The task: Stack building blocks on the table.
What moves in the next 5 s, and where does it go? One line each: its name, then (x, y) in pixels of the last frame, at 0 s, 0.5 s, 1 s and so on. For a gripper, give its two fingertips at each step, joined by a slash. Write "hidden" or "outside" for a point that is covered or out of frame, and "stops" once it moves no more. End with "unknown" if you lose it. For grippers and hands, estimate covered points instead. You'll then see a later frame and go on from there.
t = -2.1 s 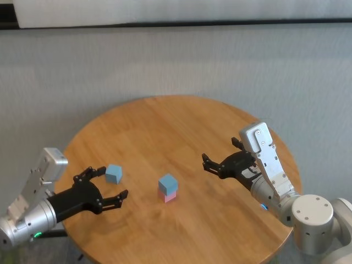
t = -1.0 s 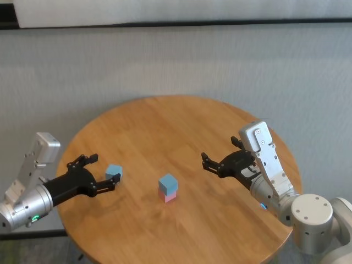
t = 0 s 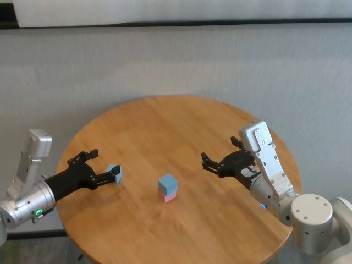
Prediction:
robot's left gripper: (99, 149)/(119, 164) (104, 152)/(124, 170) (107, 155)/(127, 174) (108, 154)/(128, 172) (107, 153)/(128, 170) (107, 153)/(128, 169) (107, 154)/(128, 170) (106, 157)/(127, 173) (106, 159)/(126, 174) stops

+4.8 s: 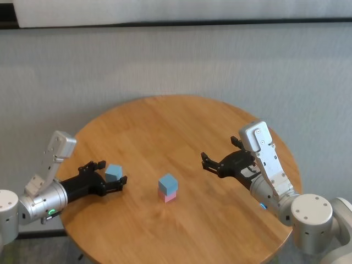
light blue cube: (114, 174) (114, 174) (114, 174) (113, 173) (112, 171) (110, 163) (119, 159) (135, 162) (145, 163) (151, 165) (158, 163)
robot's left gripper: (105, 160)/(125, 175) (104, 160)/(124, 174) (105, 160)/(124, 174) (108, 161)/(123, 172) (110, 162)/(120, 169) (109, 154)/(118, 160) (121, 145)/(129, 152) (139, 150)/(147, 159) (148, 154)/(156, 163) (154, 155)/(161, 164) (162, 155)/(169, 164)

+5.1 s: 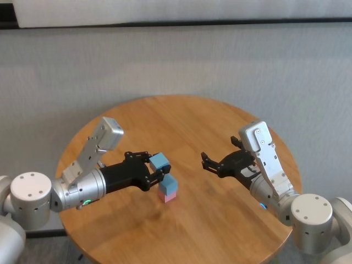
light blue cube: (159, 163) (162, 166) (164, 170) (165, 170) (165, 171) (165, 172) stops
robot's left gripper: (163, 155)/(171, 164) (168, 159)/(175, 168) (168, 161)/(175, 169) (168, 161)/(176, 170) (169, 162)/(176, 171) (169, 163)/(176, 172) (169, 162)/(179, 174) (168, 154)/(183, 173) (159, 140)/(177, 163) (119, 126)/(139, 146) (87, 122)/(109, 140)

